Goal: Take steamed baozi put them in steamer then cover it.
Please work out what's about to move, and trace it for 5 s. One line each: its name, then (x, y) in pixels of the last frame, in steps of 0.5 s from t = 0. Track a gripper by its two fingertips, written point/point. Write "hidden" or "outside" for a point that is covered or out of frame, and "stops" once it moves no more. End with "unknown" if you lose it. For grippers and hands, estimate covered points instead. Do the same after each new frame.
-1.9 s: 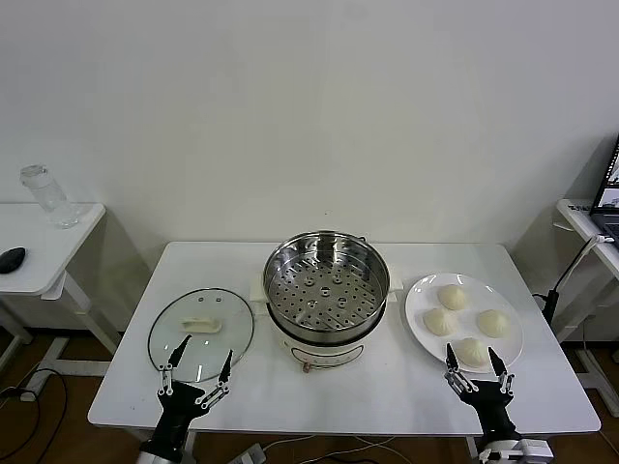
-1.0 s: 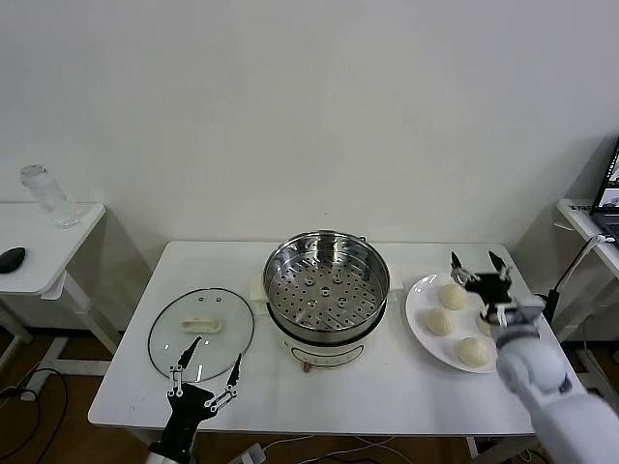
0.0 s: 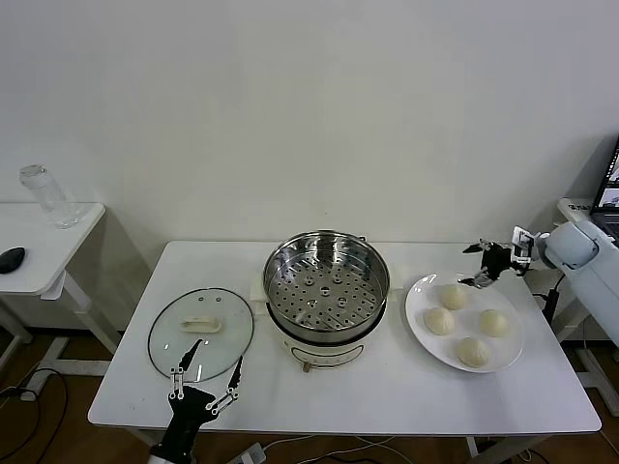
white baozi: (453, 297) (453, 297) (447, 288) (439, 273) (430, 258) (401, 258) (366, 260) (331, 263) (322, 265) stops
robot's right gripper: (474, 262)/(472, 292) (465, 276)/(469, 306) (457, 282)/(464, 311) (457, 286)/(463, 310) (425, 243)/(440, 267) (360, 232)/(388, 248) (329, 252)/(358, 261) (317, 259)/(346, 267) (314, 259)/(347, 269) (373, 236)/(404, 258) (440, 268)/(461, 297)

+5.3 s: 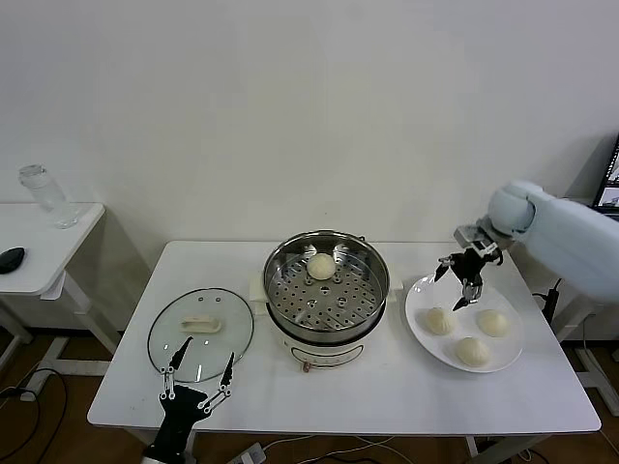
white baozi: (439, 321) (439, 321) (439, 321) (438, 299) (416, 265) (355, 259) (314, 279) (295, 295) stops
robot's left gripper: (189, 341)/(233, 356) (193, 343)/(237, 359) (192, 343)/(236, 359) (190, 340)/(234, 355) (195, 335)/(239, 351) (191, 329)/(236, 344) (189, 329)/(234, 343) (188, 329)/(233, 343) (189, 328)/(234, 342) (193, 330)/(237, 345) (185, 332)/(230, 346)
robot's right gripper: (443, 287)/(460, 317) (443, 304)/(456, 334) (441, 309)/(452, 336) (444, 300)/(453, 323) (412, 240)/(426, 262) (342, 250)/(355, 273) (305, 274)/(316, 297) (295, 281)/(309, 310) (321, 260)/(339, 291) (434, 259)/(454, 292) (469, 310)/(489, 343)

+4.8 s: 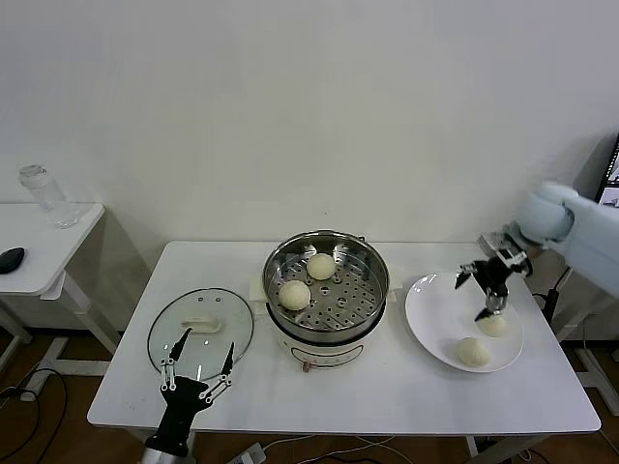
white baozi: (472, 352) (472, 352) (472, 352) (470, 348) (441, 284) (368, 255) (352, 285) (337, 312) stops
robot's left gripper: (189, 332)/(234, 346) (184, 334)/(229, 348) (181, 335)/(226, 348) (180, 334)/(225, 348) (184, 333)/(229, 348) (184, 333)/(229, 347) (179, 332)/(225, 346) (173, 331)/(219, 344) (166, 328)/(213, 341) (169, 327)/(216, 340) (175, 327)/(221, 341)
robot's right gripper: (465, 294)/(484, 327) (472, 328)/(492, 360) (471, 337)/(490, 369) (472, 337)/(487, 363) (433, 266)/(453, 288) (356, 251)/(385, 263) (333, 296)/(363, 298) (328, 315)/(357, 313) (321, 313)/(358, 310) (356, 255)/(392, 272) (458, 245)/(477, 276)

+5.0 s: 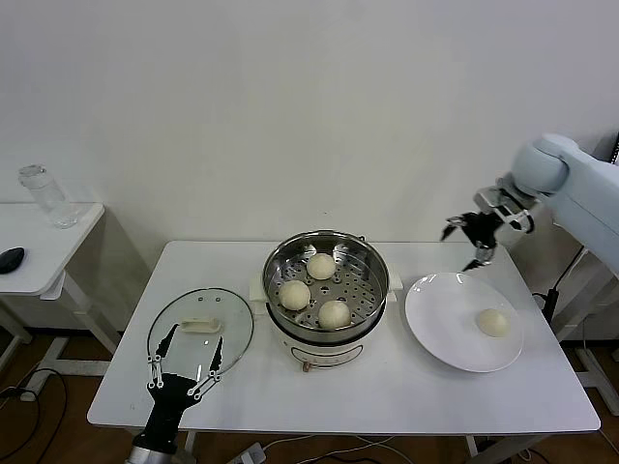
white baozi: (493, 323) (493, 323) (493, 323) (494, 320) (494, 315) (444, 262) (381, 257) (356, 272) (356, 282) stops
robot's left gripper: (175, 327)/(221, 341) (173, 330)/(219, 343) (173, 332)/(219, 345) (170, 332)/(216, 344) (169, 329)/(215, 341) (170, 327)/(216, 340) (170, 324)/(217, 335) (168, 321)/(215, 331) (164, 320)/(212, 330) (162, 319)/(210, 329) (169, 309)/(217, 323)
robot's right gripper: (452, 243)/(472, 274) (493, 285)/(506, 316) (498, 304)/(508, 335) (497, 311)/(505, 340) (498, 306)/(505, 330) (449, 249)/(459, 274) (377, 243)/(391, 267) (358, 263)/(373, 285) (356, 269)/(372, 293) (353, 265)/(373, 293) (312, 222)/(320, 258)

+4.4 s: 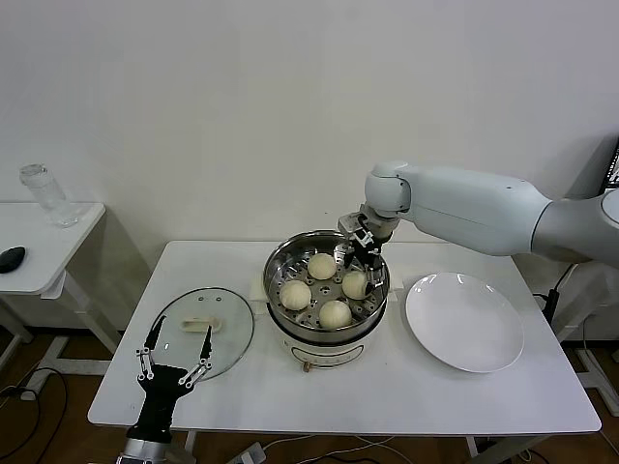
glass lid with white handle: (201, 334) (201, 334) (201, 334) (201, 334) (201, 334) (201, 334) (201, 334) (201, 334) (201, 334) (188, 326) (171, 289)
robot's left gripper: (162, 320)/(210, 330) (167, 312)/(215, 324) (170, 302)/(217, 317) (163, 306)/(198, 325) (175, 319)/(190, 340) (190, 315)/(200, 335) (195, 305)/(203, 325) (197, 299)/(204, 319) (199, 306)/(202, 314) (186, 305)/(188, 308) (151, 261)/(154, 264)
robot's right gripper: (354, 267)/(373, 295) (325, 238)/(338, 272) (330, 147)/(304, 180) (449, 187)/(407, 195) (488, 251)/(446, 250) (502, 282)/(460, 280) (506, 295)/(464, 292) (506, 298)/(463, 295) (507, 294)/(465, 292) (500, 292)/(458, 290) (496, 288)/(454, 288)

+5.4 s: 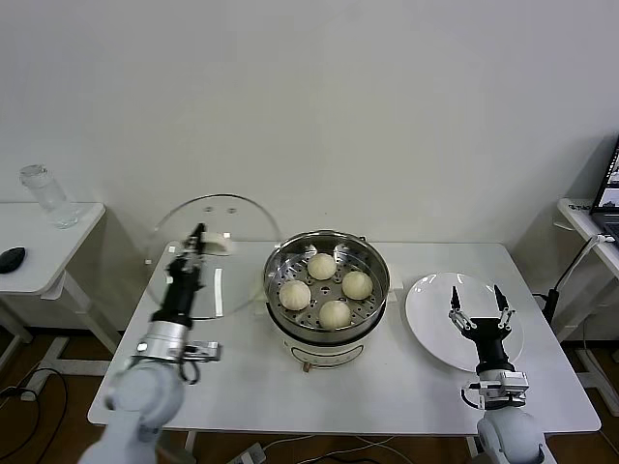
glass lid with white handle: (214, 257) (261, 265) (309, 273) (327, 278) stops
robot's left gripper: (193, 226)/(195, 229) (286, 223)/(288, 227) (320, 236)/(321, 240) (327, 244)/(328, 248) (327, 246)/(327, 250) (326, 247)/(326, 251) (322, 243)/(322, 256) (317, 241)/(320, 269) (287, 228)/(305, 257) (190, 241)/(229, 259) (167, 275)/(209, 285)
robot's right gripper: (500, 289)/(458, 289) (500, 292)/(459, 291) (500, 295)/(460, 294) (499, 294)/(459, 292) (499, 294)/(459, 292) (498, 294)/(458, 292) (497, 293)/(457, 292) (495, 292)/(455, 291) (496, 293)/(456, 292) (498, 300)/(459, 297) (491, 309)/(454, 305)

